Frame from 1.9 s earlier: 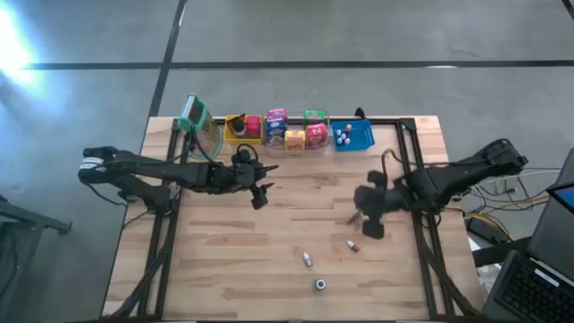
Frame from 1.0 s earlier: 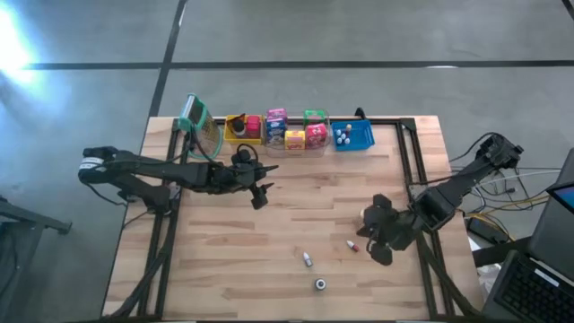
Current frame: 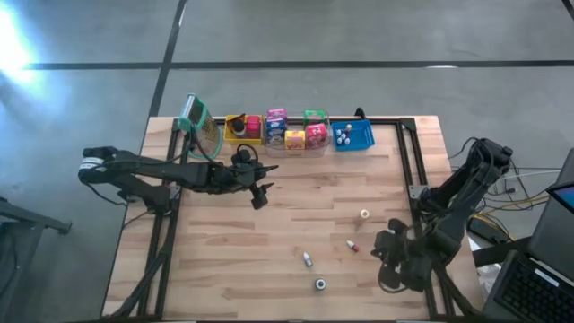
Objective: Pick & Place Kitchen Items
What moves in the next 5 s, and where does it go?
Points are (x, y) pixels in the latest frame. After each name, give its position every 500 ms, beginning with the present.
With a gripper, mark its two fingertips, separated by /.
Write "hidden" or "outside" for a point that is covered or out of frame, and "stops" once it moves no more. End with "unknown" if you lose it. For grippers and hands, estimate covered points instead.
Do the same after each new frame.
robot's right gripper: (372, 253)/(372, 253) (367, 250)/(369, 244) (367, 224)/(372, 215) (364, 215)/(370, 205) (363, 217)/(369, 208) (362, 217)/(366, 209) (362, 217)/(367, 209) (363, 214)/(366, 209) (355, 180)/(358, 175) (364, 141)/(368, 138) (362, 131)/(366, 128)

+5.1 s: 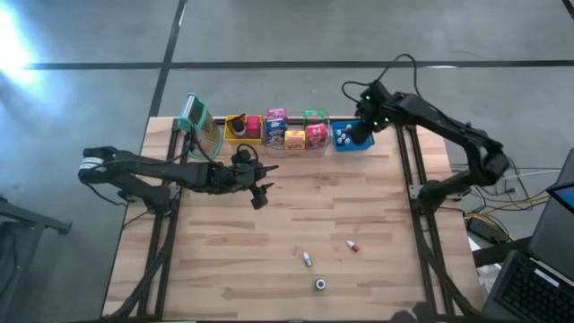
robot's left gripper: (267, 169)/(273, 182) (267, 169)/(273, 182) (267, 169)/(273, 182) (267, 169)/(273, 182) (267, 169)/(273, 182) (267, 169)/(273, 182) (267, 169)/(273, 182) (267, 169)/(273, 182) (268, 173)/(274, 185) (269, 190)/(273, 204) (270, 216)/(272, 231)
robot's right gripper: (359, 130)/(364, 127) (356, 126)/(361, 123) (353, 126)/(357, 123) (352, 126)/(358, 122) (352, 120)/(360, 113) (358, 119)/(364, 112) (361, 147)/(362, 143) (357, 169)/(357, 169) (358, 184)/(358, 184) (359, 195)/(359, 195) (356, 194)/(356, 194)

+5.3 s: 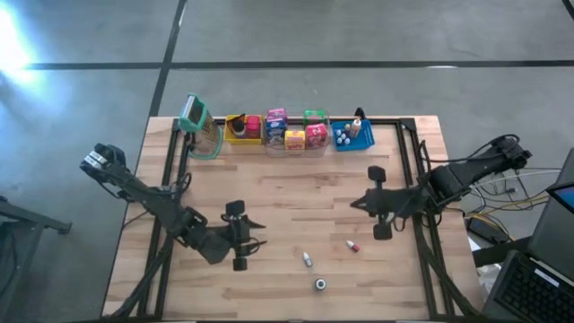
dark bottle with white cap: (320, 284) (320, 284) (320, 284) (320, 284) (320, 284) (320, 284) (320, 284) (320, 284) (322, 280) (329, 265) hidden
robot's left gripper: (265, 226)/(267, 240) (248, 228)/(250, 241) (238, 228)/(241, 241) stops
robot's right gripper: (351, 205)/(351, 205) (342, 242)/(342, 242) (344, 269)/(344, 267) (345, 268)/(344, 259) (335, 271)/(334, 260) (330, 283)/(329, 271) (323, 293)/(321, 277) (319, 291)/(318, 278) (319, 287)/(318, 280) (332, 264)/(331, 257) (339, 210)/(341, 203)

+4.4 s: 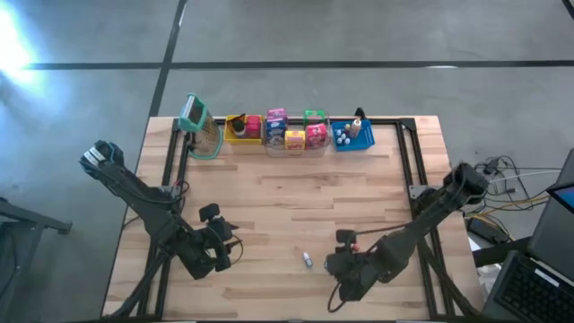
dark bottle with white cap: (329, 265) hidden hidden hidden hidden hidden hidden hidden (360, 130) stops
robot's right gripper: (329, 270)/(328, 263) (338, 224)/(339, 217) (354, 163)/(358, 158) (358, 138)/(363, 135) (359, 128)/(364, 125) (361, 125)/(366, 123) (362, 124)/(367, 123) (357, 127)/(363, 125) (359, 118)/(368, 114) (361, 145)/(365, 140) (353, 198)/(355, 193)

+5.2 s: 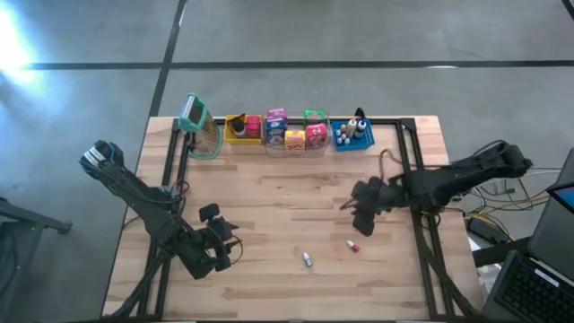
small red bottle with white cap: (352, 246) hidden (352, 246) (352, 246) (352, 246) (353, 246) (354, 246) (354, 241) (352, 231) hidden hidden
robot's right gripper: (352, 212)/(354, 207) (347, 232)/(349, 226) (345, 247)/(346, 240) (345, 241)/(348, 234) (347, 244)/(352, 237) (349, 247)/(354, 241) (351, 248)/(355, 244) (352, 245)/(353, 243) (348, 212)/(349, 210) (355, 155)/(357, 153) (357, 133)/(359, 132)

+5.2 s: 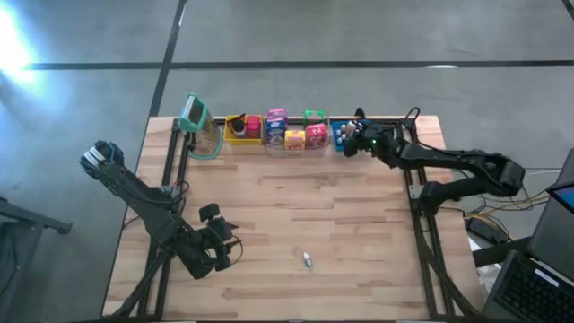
robot's right gripper: (354, 132)/(356, 131) (351, 135)/(353, 134) (350, 137)/(353, 136) (350, 137)/(354, 136) (348, 136)/(355, 134) (350, 129)/(354, 128) (359, 135)/(361, 134) (360, 142)/(360, 142) (351, 137)/(353, 137) (351, 129)/(359, 127) (349, 126)/(356, 123)

